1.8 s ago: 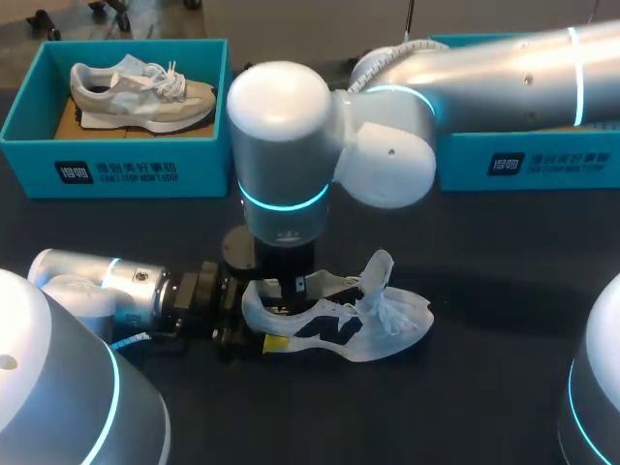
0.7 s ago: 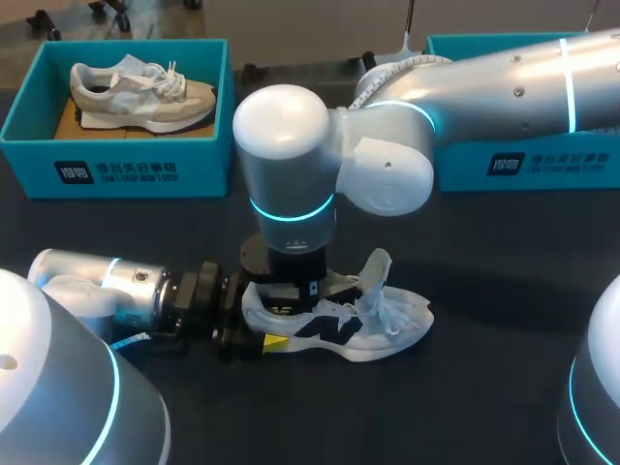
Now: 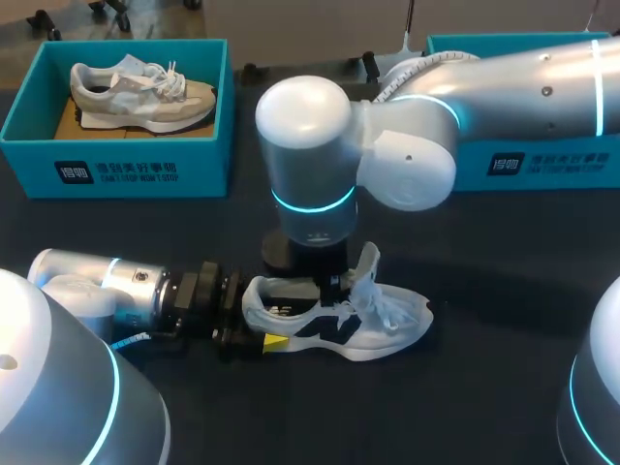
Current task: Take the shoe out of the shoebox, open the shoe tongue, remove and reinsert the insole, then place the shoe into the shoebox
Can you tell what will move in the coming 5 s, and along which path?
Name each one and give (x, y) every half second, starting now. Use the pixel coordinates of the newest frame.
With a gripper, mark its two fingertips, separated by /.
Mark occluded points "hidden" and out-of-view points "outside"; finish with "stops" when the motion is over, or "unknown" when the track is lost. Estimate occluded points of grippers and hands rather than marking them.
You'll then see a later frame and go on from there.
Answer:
black insole: (336, 322) (336, 321) (336, 321) (336, 321) (336, 322) (338, 319) (339, 313) (340, 309) stops
robot's right gripper: (332, 303)/(332, 296) (336, 315)/(334, 295) (338, 322)/(334, 303) (334, 326)/(333, 319) (331, 326)/(331, 324) (340, 320)/(340, 319) (349, 310)/(349, 309) (351, 300)/(351, 299) (357, 304)/(355, 299) (345, 306)/(340, 289) (325, 305)/(324, 289)

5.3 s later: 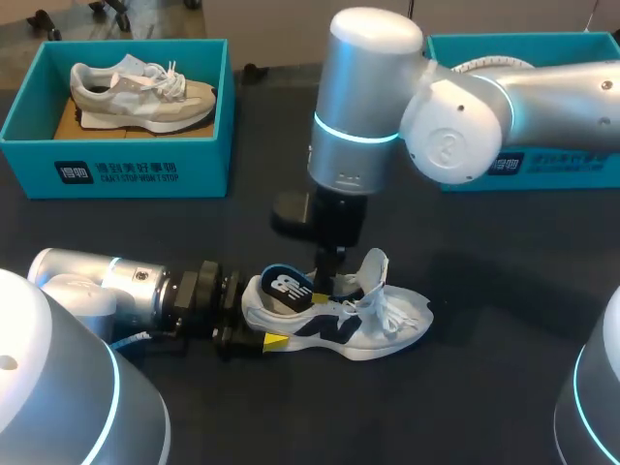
robot's right gripper: (319, 303)/(320, 289) (316, 299)/(317, 297) (313, 303)/(316, 291) (307, 300)/(313, 287) (308, 297)/(313, 289) (310, 293)/(316, 286) (313, 291)/(318, 284) (316, 288)/(316, 288) (309, 295)/(315, 284) (306, 297)/(308, 293) (309, 293)/(309, 293)

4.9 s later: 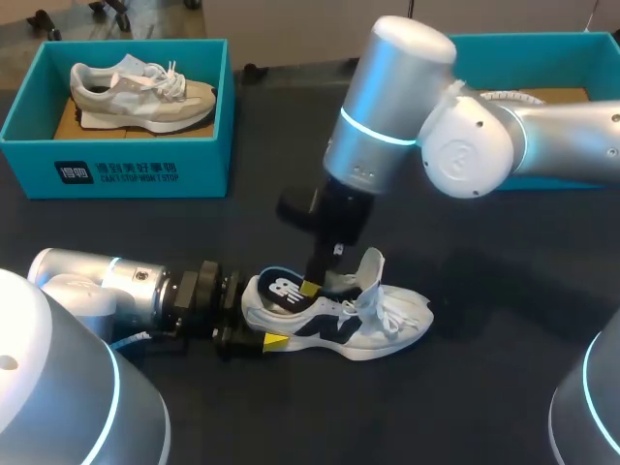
black insole: (336, 307) (339, 306) (325, 303) (319, 302) (319, 301) (319, 301) (319, 301) (319, 301) (317, 300) (310, 297) (290, 284)
robot's right gripper: (307, 294)/(307, 294) (312, 292)/(311, 291) (290, 287)/(289, 287) (277, 286)/(277, 286) (281, 285)/(276, 278) (294, 284)/(289, 277) (296, 291)/(292, 282) (298, 299)/(293, 289) (291, 305)/(288, 299) (282, 296)/(282, 296) (273, 290)/(272, 289)

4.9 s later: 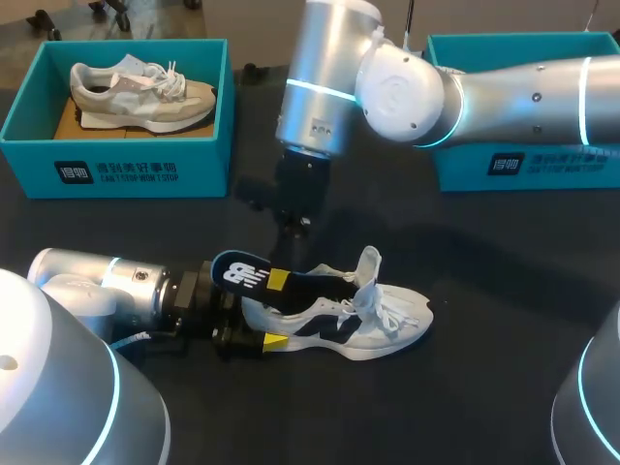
black insole: (298, 291) (256, 260) (253, 224) (251, 186) (287, 156) (322, 126) (361, 130) (391, 139) (406, 142) (420, 146) (427, 148)
robot's right gripper: (274, 290)/(274, 290) (230, 256)/(230, 256) (232, 227)/(231, 226) (231, 176)/(231, 175) (250, 176)/(249, 176) (310, 95)/(309, 94) (337, 110)/(337, 109) (387, 109)/(387, 108) (407, 114)/(406, 113) (419, 124)/(419, 123) (420, 126)/(420, 125)

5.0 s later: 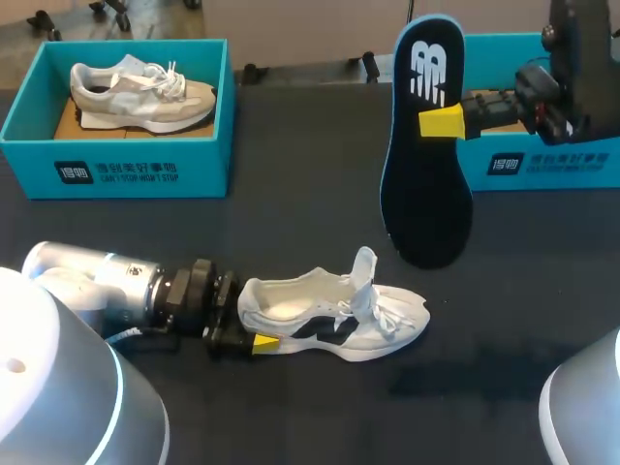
white sneaker with black logo: (334, 316) (320, 319) stops
robot's left gripper: (286, 301)/(278, 341) (270, 301)/(260, 341) (272, 300)/(260, 341) (252, 296)/(238, 336) (230, 293)/(212, 333) (225, 291)/(204, 331) (227, 282)/(205, 318) (230, 279)/(217, 319) (236, 283)/(222, 324) (251, 259)/(238, 301) (282, 252)/(271, 294)

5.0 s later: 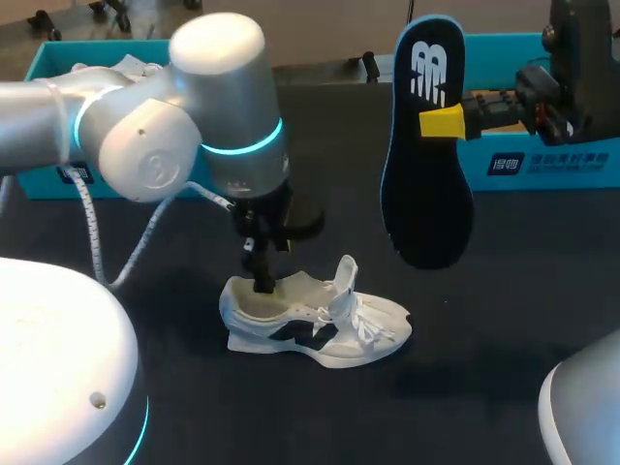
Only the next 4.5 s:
white sneaker with black logo: (317, 320) (317, 320) (317, 320) (319, 313) (307, 306) (295, 305) (291, 317) (295, 332) (300, 346) (310, 351)
robot's left gripper: (282, 252)/(271, 294) (303, 276)/(298, 307) (301, 298)/(300, 300) (305, 290)/(304, 292) (306, 273)/(305, 275) (302, 272)/(300, 273) (299, 283)/(297, 283) (305, 304)/(303, 304) (316, 317)/(313, 318) (329, 321)/(327, 322)

